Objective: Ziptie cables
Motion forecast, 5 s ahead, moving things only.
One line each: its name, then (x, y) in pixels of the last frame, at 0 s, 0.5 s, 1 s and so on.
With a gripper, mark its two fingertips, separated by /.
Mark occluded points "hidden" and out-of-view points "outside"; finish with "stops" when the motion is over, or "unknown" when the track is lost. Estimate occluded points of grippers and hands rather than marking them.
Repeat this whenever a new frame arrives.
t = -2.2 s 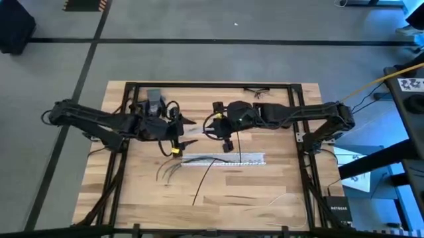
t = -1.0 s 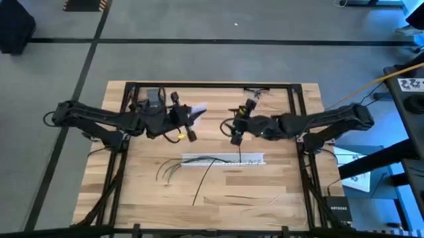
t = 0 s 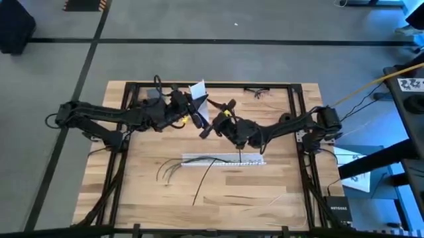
white plastic duct cover: (200, 105) (203, 107) (207, 109) (208, 110) (210, 111) (209, 112) (202, 116) (221, 128) (242, 148) (250, 151) (251, 151)
white slotted cable duct: (223, 159) (223, 159) (223, 159) (223, 159) (223, 159) (223, 159) (223, 159) (223, 159) (223, 159) (221, 160) (211, 161)
bundle of thin cables: (189, 165) (189, 165) (189, 165) (189, 165) (189, 165) (189, 165) (189, 165) (189, 165) (189, 165) (187, 166) (177, 167)
black zip tie: (202, 180) (202, 180) (202, 180) (202, 180) (202, 180) (202, 180) (202, 180) (202, 180) (202, 180) (200, 181) (188, 183)
black zip tie: (238, 141) (238, 141) (238, 141) (238, 141) (238, 141) (238, 141) (238, 141) (240, 145) (240, 150) (239, 152) (229, 152)
left gripper: (208, 95)/(209, 96) (210, 97)/(211, 98) (212, 99)/(213, 100) (203, 100)/(205, 104) (193, 101)/(197, 109) (183, 104)/(187, 114) (171, 111)/(173, 125) (178, 118)/(181, 126) (196, 136)/(197, 145) (204, 149)/(205, 159) (195, 153)/(195, 161)
right gripper: (207, 99)/(201, 119) (209, 99)/(202, 117) (211, 99)/(203, 116) (209, 98)/(201, 113) (206, 97)/(198, 111) (203, 98)/(196, 111) (193, 106)/(192, 122) (210, 118)/(209, 135) (229, 139)/(228, 154) (234, 145)/(233, 159) (234, 145)/(233, 159)

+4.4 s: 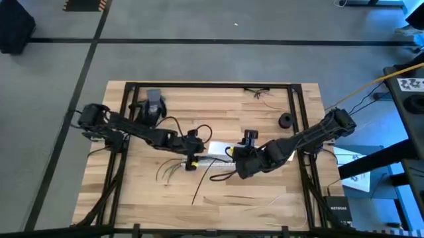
white plastic duct cover: (250, 151) (251, 151) (251, 151) (254, 153) (262, 158) (268, 161) (268, 162) (263, 163) (256, 165) (254, 173) (252, 182)
white slotted cable duct: (223, 159) (213, 160) (202, 161) (196, 162) stops
bundle of thin cables: (189, 165) (179, 167) (169, 168) (164, 169) stops
black zip tie: (202, 180) (190, 182) (179, 184) (172, 185) stops
black zip tie: (240, 152) (231, 152) (221, 152) (214, 150) (212, 144) (211, 139) stops
left gripper: (206, 148)/(207, 159) (197, 152)/(197, 161) (187, 157)/(187, 163) (187, 158)/(187, 164) (201, 153)/(201, 163) (214, 150)/(214, 163) (222, 152)/(220, 166) (221, 155)/(220, 167) (214, 157)/(212, 169) (210, 159)/(209, 171) (208, 161)/(207, 172)
right gripper: (234, 145)/(233, 159) (234, 145)/(233, 159) (234, 145)/(233, 159) (236, 147)/(235, 161) (240, 151)/(240, 166) (244, 155)/(244, 170) (243, 155)/(243, 170) (240, 156)/(240, 171) (235, 157)/(235, 172) (232, 164)/(233, 180) (229, 173)/(231, 189)

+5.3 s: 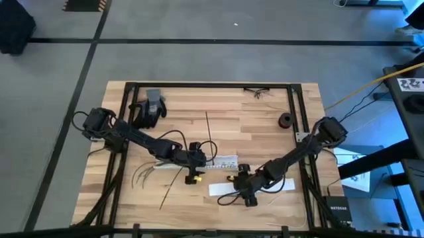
white plastic duct cover: (252, 187) (252, 187) (252, 186) (252, 186) (252, 186) (253, 185) (257, 181) (259, 184) stops
white slotted cable duct: (196, 162) (196, 162) (196, 162) (196, 161) (195, 161) (195, 161) (195, 160) (195, 157) (194, 153) stops
black zip tie: (172, 185) (172, 185) (172, 185) (172, 185) (172, 184) (172, 184) (173, 184) (176, 181) (178, 178) stops
black zip tie: (209, 138) (209, 138) (209, 138) (209, 137) (209, 137) (209, 137) (208, 136) (205, 131) (202, 126) stops
left gripper: (207, 163)/(205, 173) (206, 164)/(205, 175) (205, 166)/(205, 177) (204, 168)/(204, 179) (203, 170)/(203, 181) (205, 168)/(205, 179) (213, 161)/(212, 173) (214, 162)/(213, 175) (215, 164)/(213, 176) (211, 173)/(210, 187) (211, 176)/(209, 189)
right gripper: (227, 178)/(229, 195) (225, 178)/(226, 194) (222, 178)/(223, 194) (220, 179)/(221, 194) (218, 180)/(219, 194) (219, 179)/(220, 193) (225, 174)/(225, 188) (228, 177)/(231, 191) (232, 179)/(237, 194) (234, 195)/(241, 206) (230, 195)/(238, 206)

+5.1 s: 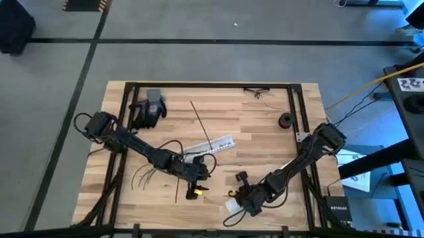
white plastic duct cover: (261, 186) (254, 171) (252, 170) (250, 175) (250, 181) (247, 185) (245, 187) (244, 186) (244, 186) (244, 184) (244, 182)
left gripper: (211, 176)/(209, 189) (215, 171)/(215, 184) (217, 171)/(218, 184) (219, 171)/(219, 177) (217, 175)/(217, 177) (215, 176)/(215, 178) (213, 177)/(213, 179) (213, 177)/(213, 179) (213, 178)/(213, 180) (213, 177)/(213, 179) (212, 174)/(209, 184)
right gripper: (229, 194)/(237, 206) (229, 173)/(233, 185) (229, 171)/(232, 184) (225, 173)/(227, 184) (228, 173)/(227, 184) (223, 174)/(222, 187) (219, 174)/(217, 187) (215, 172)/(213, 186) stops

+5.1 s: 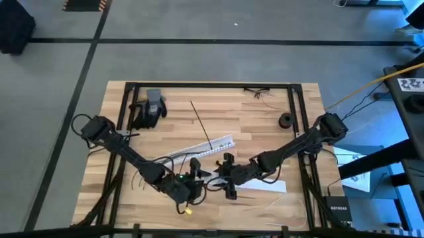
white plastic duct cover: (244, 182) (248, 176) (252, 171) (255, 166) (257, 164) (259, 163) stops
white slotted cable duct: (194, 153) (194, 153) (194, 153) (192, 154) (183, 162) (181, 165) (181, 165) (181, 164) (175, 159) stops
bundle of thin cables: (162, 166) (162, 166) (162, 166) (161, 166) (152, 167) (150, 164) (150, 163) (150, 163) (146, 159) stops
black zip tie: (179, 178) (179, 178) (179, 178) (175, 179) (158, 185) (153, 182) (152, 180) (153, 181) (146, 173) stops
black zip tie: (201, 125) (201, 125) (201, 125) (201, 128) (196, 141) (198, 144) (197, 143) (197, 142) (191, 136) (190, 134) (189, 133)
left gripper: (211, 174)/(208, 186) (209, 165)/(206, 176) (206, 156)/(204, 166) (202, 152)/(201, 160) (190, 162)/(190, 168) (191, 166)/(190, 173) (211, 160)/(207, 173) (213, 163)/(211, 173) (206, 163)/(203, 174) (208, 159)/(206, 169) (210, 154)/(209, 163)
right gripper: (214, 171)/(213, 185) (215, 167)/(215, 181) (216, 162)/(216, 176) (217, 158)/(218, 172) (218, 156)/(219, 170) (219, 155)/(220, 170) stops

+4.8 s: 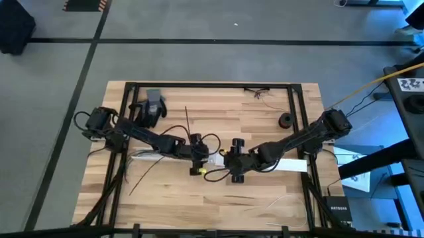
white plastic duct cover: (262, 163) (262, 163) (262, 163) (262, 163) (258, 161) (255, 158) (253, 158) (252, 158) (250, 159) stops
right gripper: (221, 153)/(221, 168) (221, 153)/(221, 168) (221, 153)/(221, 168) (221, 153)/(221, 168) (217, 150)/(217, 165) (213, 146)/(213, 161) (212, 146)/(212, 161) stops

